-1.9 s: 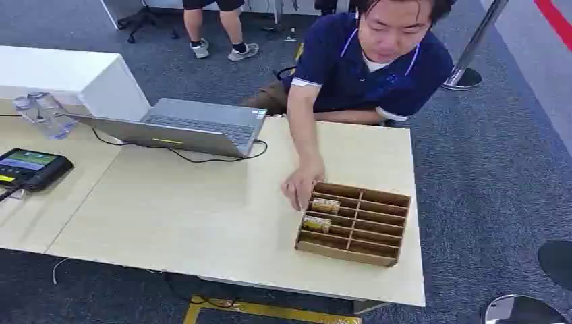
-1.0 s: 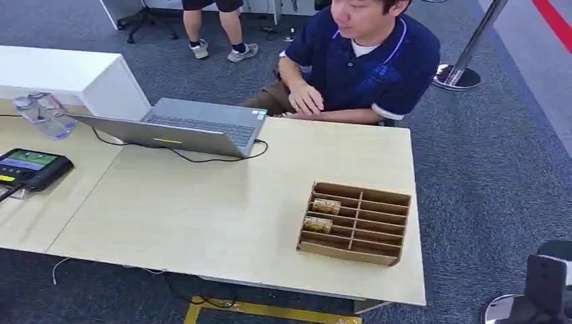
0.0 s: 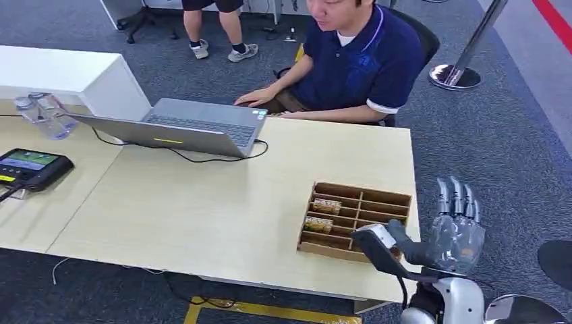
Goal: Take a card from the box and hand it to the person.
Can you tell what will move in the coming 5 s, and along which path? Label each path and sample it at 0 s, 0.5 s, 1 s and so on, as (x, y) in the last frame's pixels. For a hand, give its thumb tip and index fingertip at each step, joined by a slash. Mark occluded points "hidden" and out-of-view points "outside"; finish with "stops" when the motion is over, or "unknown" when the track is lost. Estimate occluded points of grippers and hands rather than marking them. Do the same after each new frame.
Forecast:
right robot hand: (393, 222)/(440, 179) (374, 218)/(396, 174) (370, 192)/(365, 172) (360, 198)/(352, 177) (349, 205)/(340, 182) (344, 207)/(336, 185) (343, 207)/(336, 188) (342, 206)/(337, 191) (343, 199)/(339, 185) (333, 200)/(329, 184) (325, 201)/(321, 185)

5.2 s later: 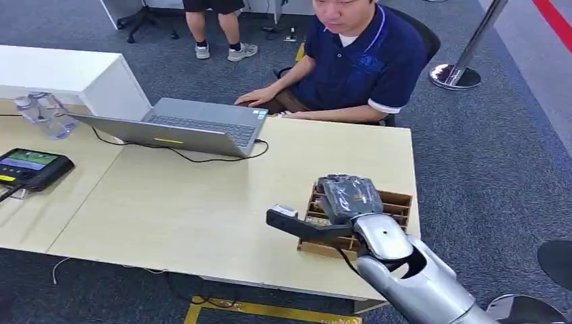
right robot hand: (322, 201)/(318, 186) (319, 206)/(316, 194) (321, 206)/(316, 193) (329, 202)/(326, 188) (335, 199)/(332, 185) (335, 198)/(332, 185) (331, 200)/(327, 186) (326, 201)/(322, 186) (319, 204)/(315, 192) stops

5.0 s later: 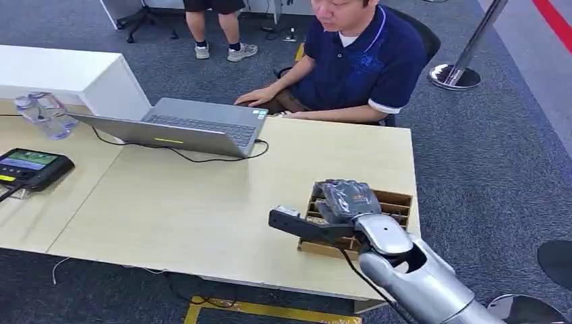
yellow printed card: (326, 209) (326, 209) (326, 209) (326, 209) (326, 209) (327, 198) (328, 188) (308, 172) (273, 160) (258, 160) (258, 164)
human hand on the left: (249, 105)/(235, 104) (249, 105)/(235, 104) (249, 105)/(235, 104) (249, 105)/(235, 104) (254, 95)/(246, 97) (272, 117)/(260, 124) (290, 140)/(275, 151) (293, 145)/(275, 162) (271, 148)/(258, 164) (248, 159)/(241, 168) (250, 161)/(239, 169)
right robot hand: (320, 205)/(316, 193) (327, 204)/(323, 192) (326, 207)/(323, 196) (326, 207)/(324, 198) (326, 207)/(324, 198) (332, 195)/(329, 187) (338, 184)/(335, 176) (325, 166)/(322, 159) (295, 156)/(292, 149) (281, 158)/(277, 151) (280, 161)/(276, 155)

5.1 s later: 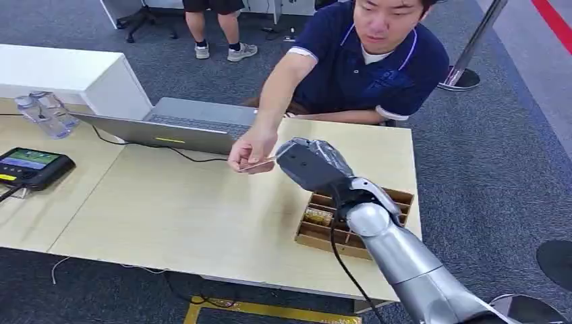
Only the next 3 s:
yellow printed card: (257, 165) (259, 164) (265, 140) (273, 109) hidden hidden hidden
human hand on the left: (250, 162)/(239, 169) (252, 161)/(240, 168) (260, 136)/(252, 140) (271, 105)/(265, 105) (244, 83)/(233, 86) (227, 111)/(198, 106) (225, 111)/(198, 107)
right robot hand: (280, 161)/(276, 156) (282, 162)/(278, 154) (289, 158)/(284, 145) (298, 154)/(290, 134) (471, 175)/(485, 138) outside outside

